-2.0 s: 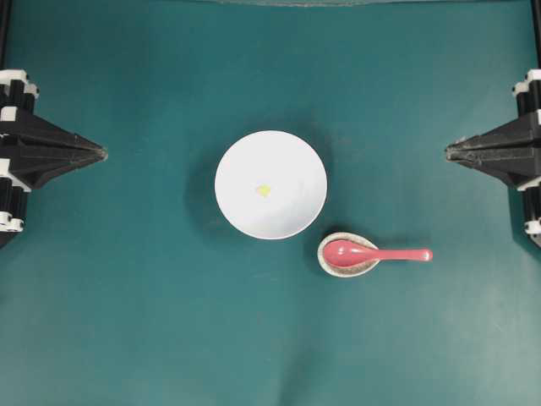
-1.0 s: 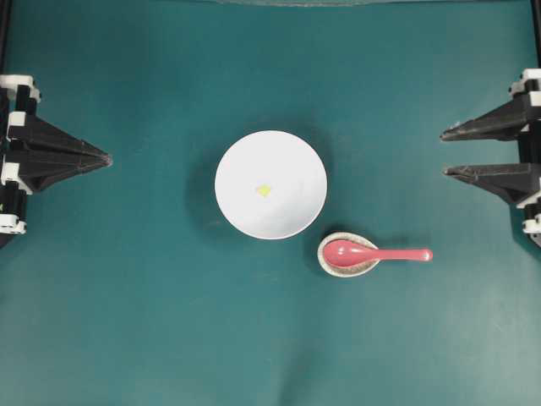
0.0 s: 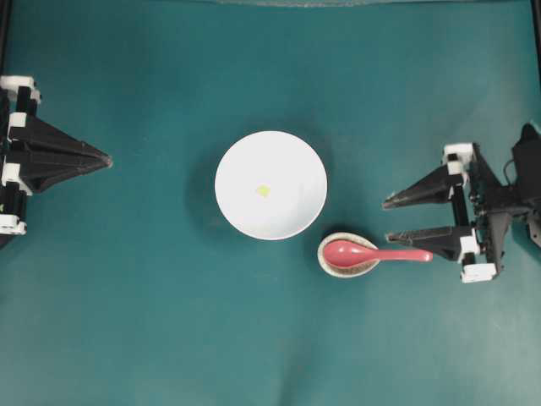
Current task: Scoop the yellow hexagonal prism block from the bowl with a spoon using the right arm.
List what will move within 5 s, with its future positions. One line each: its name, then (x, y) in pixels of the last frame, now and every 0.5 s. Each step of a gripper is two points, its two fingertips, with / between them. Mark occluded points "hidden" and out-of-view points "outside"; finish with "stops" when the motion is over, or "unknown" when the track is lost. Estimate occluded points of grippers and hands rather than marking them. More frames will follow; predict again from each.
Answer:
red spoon: (372, 254) (372, 254) (372, 254) (372, 254) (372, 254) (372, 254) (372, 254) (372, 254) (372, 253) (371, 250) (354, 235)
right gripper: (382, 205)/(386, 237) (384, 219)/(387, 249) (385, 233)/(387, 262) (387, 241)/(388, 269) (386, 241)/(386, 269) (384, 242)/(384, 267) (383, 245)/(384, 264) (382, 247)/(383, 262) (382, 247)/(383, 261) (383, 244)/(384, 258) (367, 227)/(368, 242)

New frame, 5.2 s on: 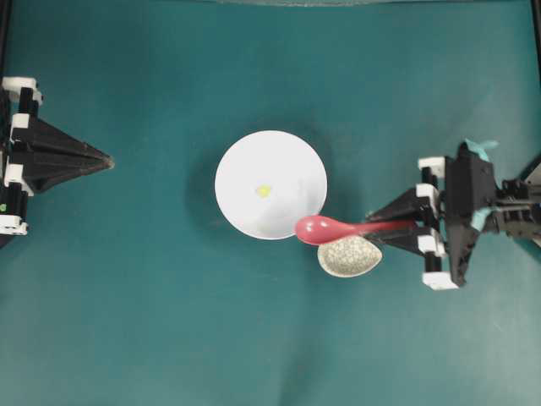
red spoon: (348, 229) (328, 200) (320, 189) (315, 183) (309, 178) (306, 190) (295, 191) (286, 189) (278, 183) (281, 177) (299, 178)
yellow hexagonal prism block: (264, 190) (264, 190) (264, 190) (264, 190) (264, 190) (264, 190) (260, 187) (255, 180) (259, 180) (267, 186) hidden
right gripper: (362, 222)/(363, 236) (349, 190)/(349, 204) (340, 179)/(340, 193) (331, 174)/(330, 186) (322, 169)/(321, 180) (317, 180)/(317, 192) (306, 182)/(306, 194) (297, 180)/(296, 192) (289, 173)/(287, 186) (293, 166)/(290, 180) (311, 166)/(309, 181)

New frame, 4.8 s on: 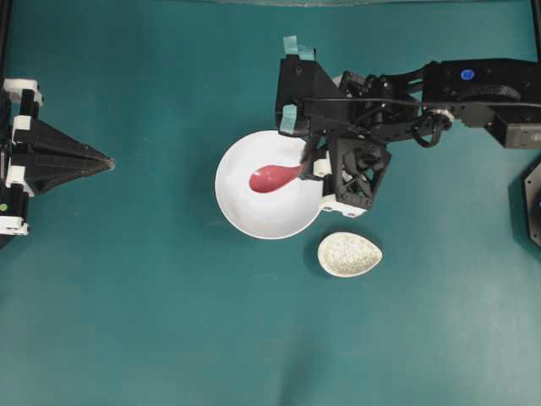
red spoon: (289, 175) (310, 181) (311, 182) (303, 181) (291, 179) (278, 180) (271, 182) (268, 181) (264, 179) (262, 178) (265, 171)
yellow hexagonal prism block: hidden (266, 186) (266, 186) (265, 186) (252, 184) (238, 187) (231, 186) (228, 184) (225, 181) (223, 180) (226, 173)
right gripper: (302, 163)/(299, 178) (322, 170)/(320, 184) (322, 172)/(321, 185) (314, 172)/(313, 184) (302, 170)/(301, 183) (290, 170)/(287, 183) (282, 172)/(280, 186) (278, 171)/(276, 185) (274, 169)/(272, 183) (273, 168)/(271, 183) (276, 162)/(274, 176)

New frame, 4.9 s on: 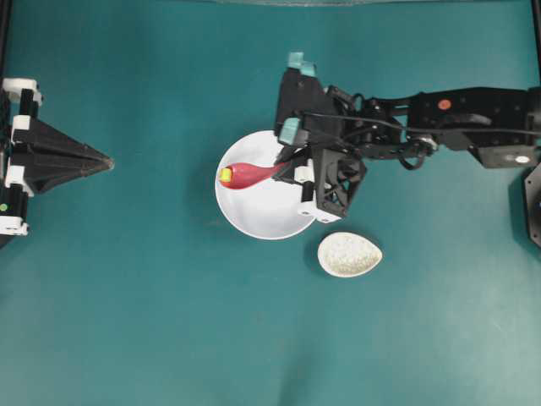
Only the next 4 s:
red spoon: (265, 173) (264, 156) (268, 141) (277, 132) (284, 128) stops
yellow hexagonal prism block: (226, 175) (228, 155) (233, 138) (246, 129) (262, 126) stops
right gripper: (276, 163)/(273, 178) (280, 148)/(279, 162) (287, 135)/(286, 150) (298, 126)/(297, 142) (309, 122)/(307, 139) stops

